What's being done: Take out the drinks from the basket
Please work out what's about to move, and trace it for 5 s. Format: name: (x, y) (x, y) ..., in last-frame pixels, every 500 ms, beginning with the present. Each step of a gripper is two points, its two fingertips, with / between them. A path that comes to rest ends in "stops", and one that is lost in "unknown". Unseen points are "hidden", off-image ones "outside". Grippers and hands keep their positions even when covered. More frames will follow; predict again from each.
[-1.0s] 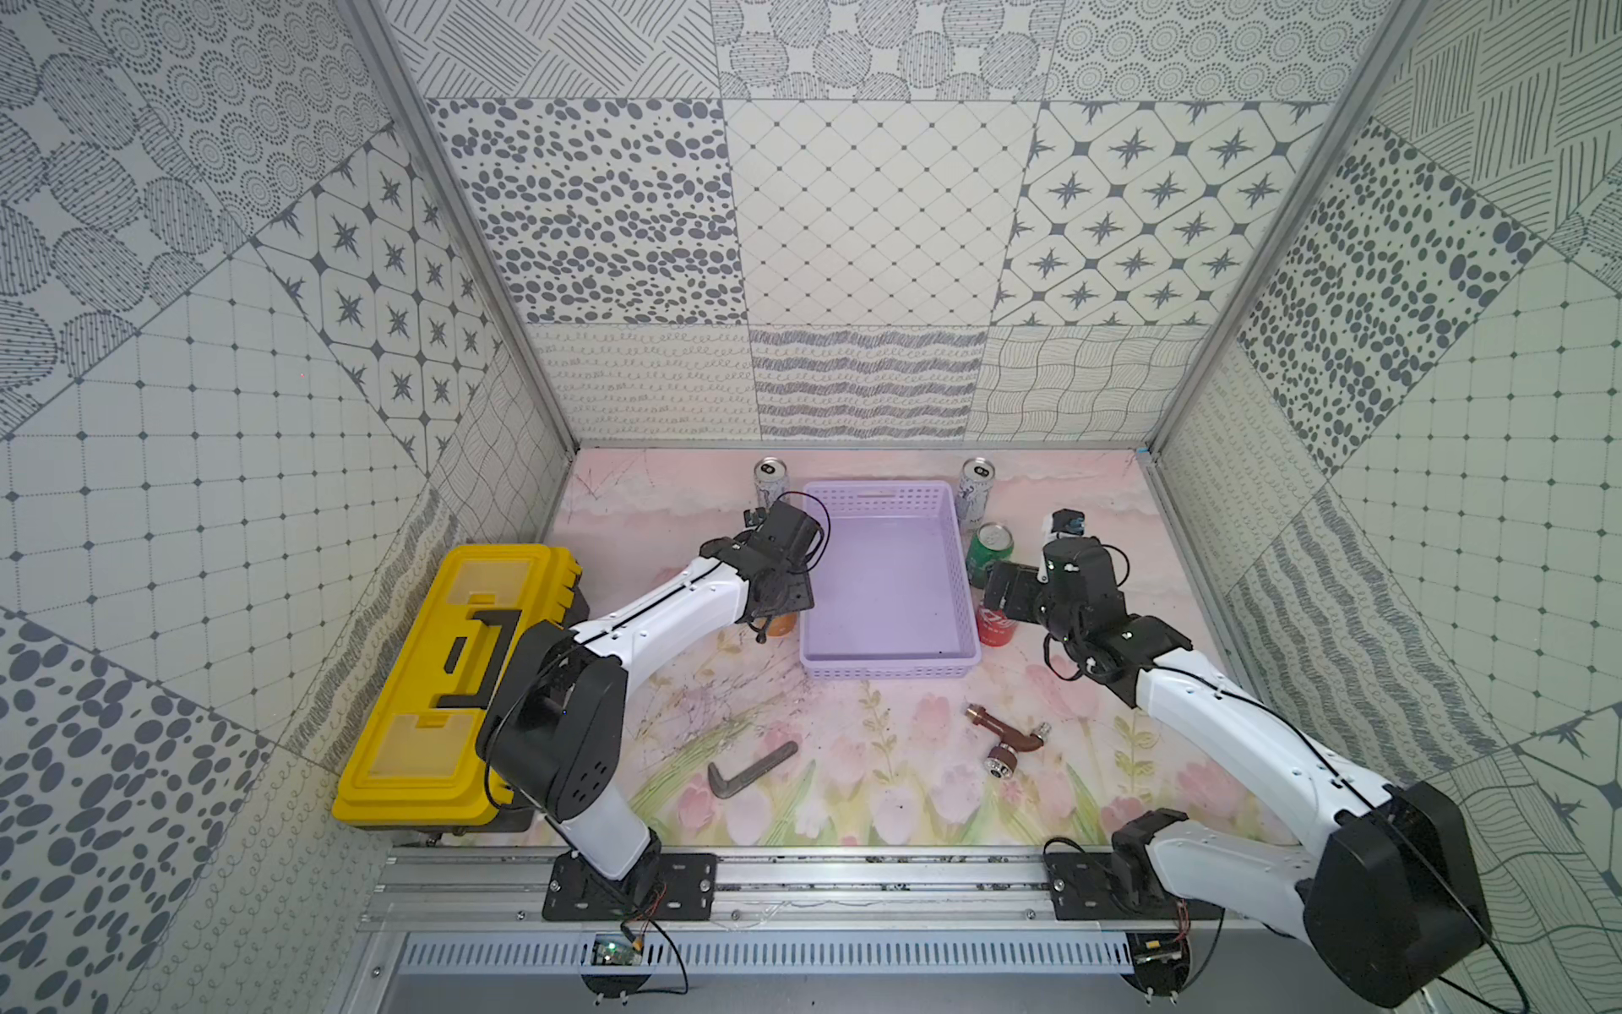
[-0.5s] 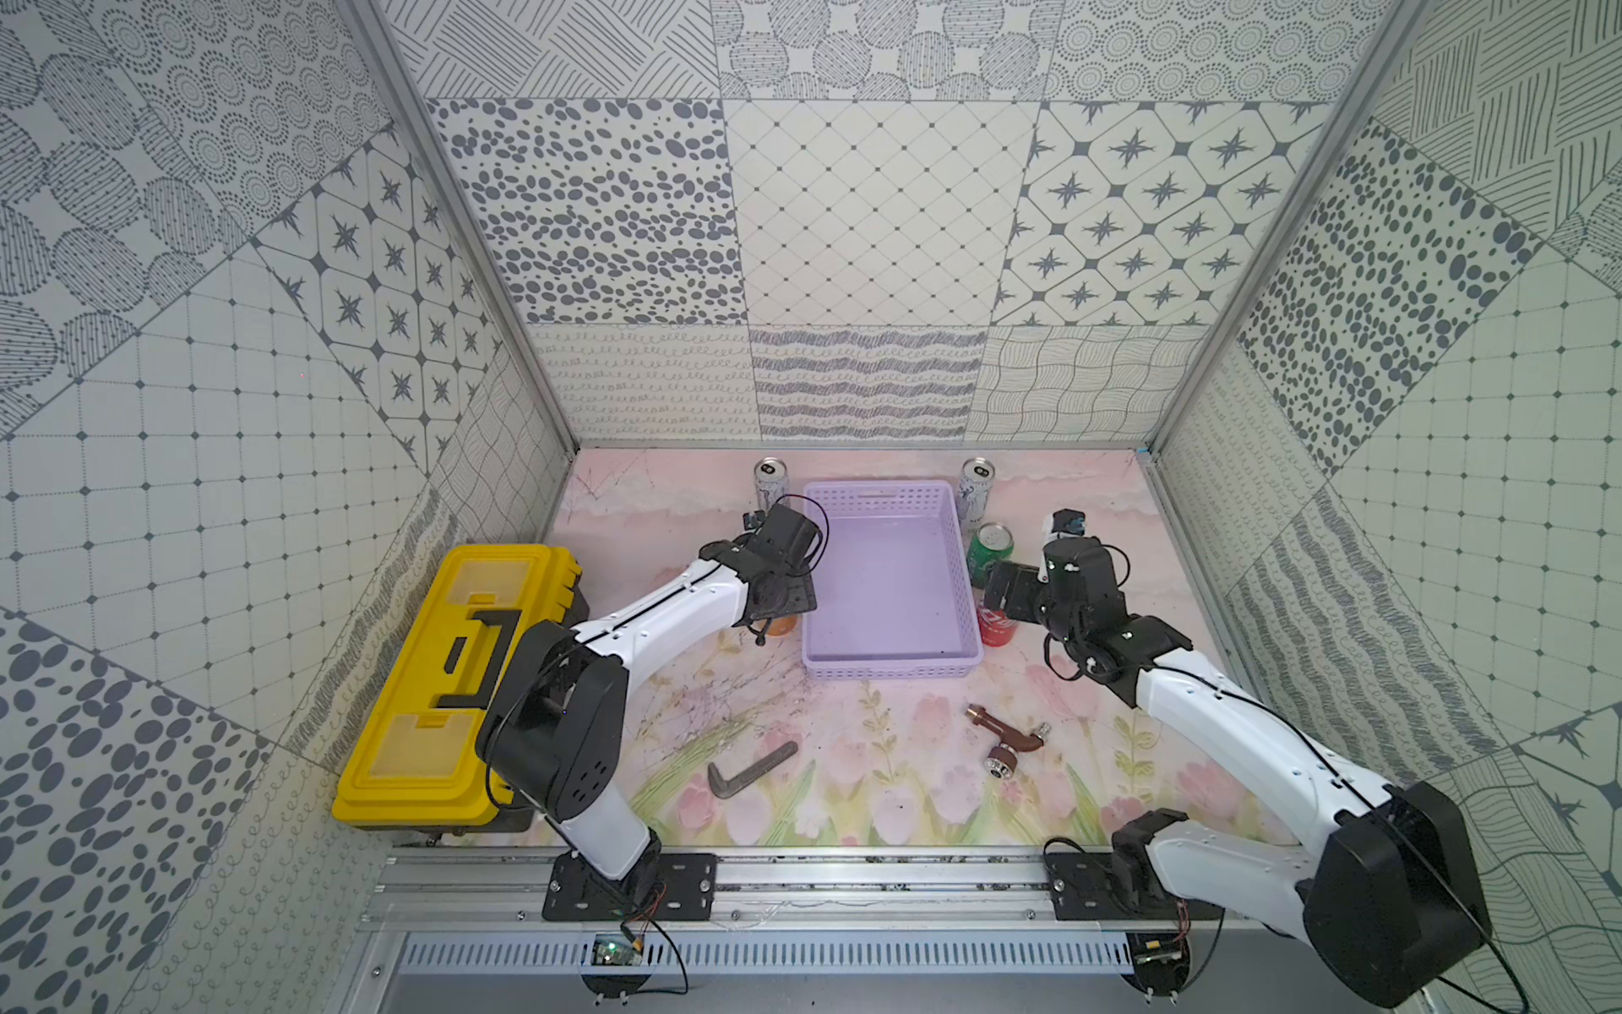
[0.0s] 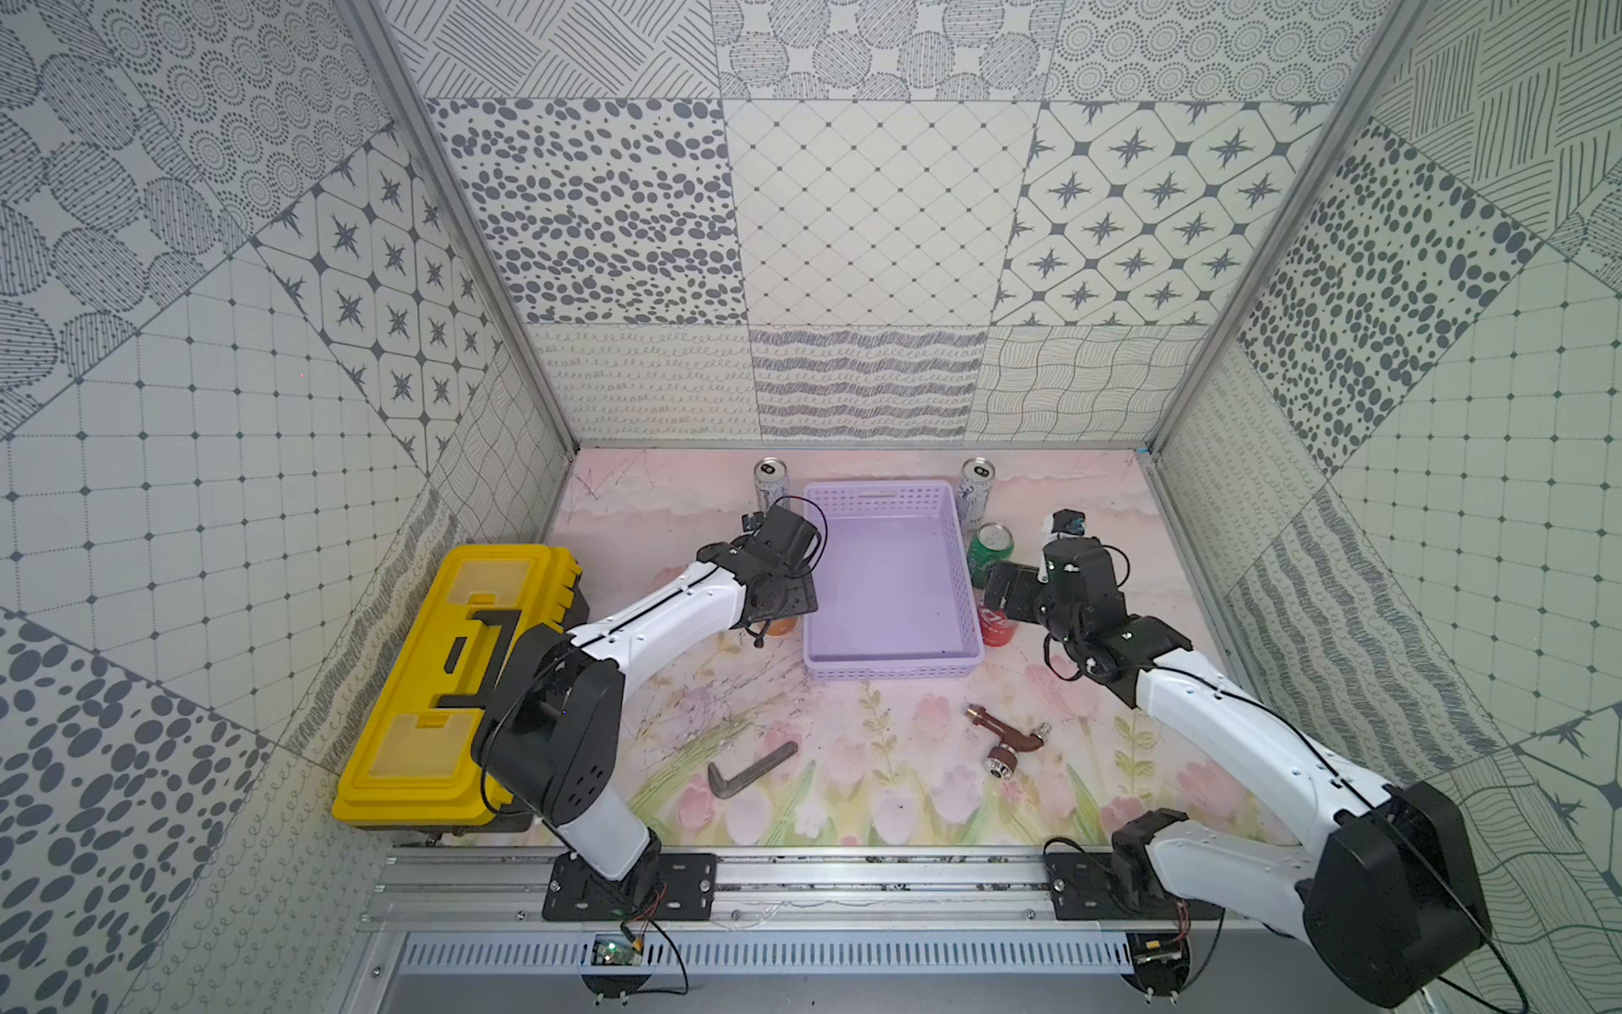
left gripper: (748, 596)/(811, 598) (742, 588)/(816, 591) (735, 573)/(811, 575) (699, 551)/(778, 555) (664, 558)/(748, 559) (641, 579)/(727, 574) (639, 594)/(725, 588) (631, 597)/(716, 589) stops
right gripper: (986, 606)/(1006, 581) (986, 606)/(1006, 581) (986, 606)/(1006, 581) (987, 606)/(1008, 579) (988, 606)/(1009, 578) (989, 605)/(1010, 577) (995, 602)/(1015, 574) (1004, 596)/(1026, 568) (1021, 583)/(1052, 555) (1059, 570)/(1115, 553) (1054, 583)/(1133, 581)

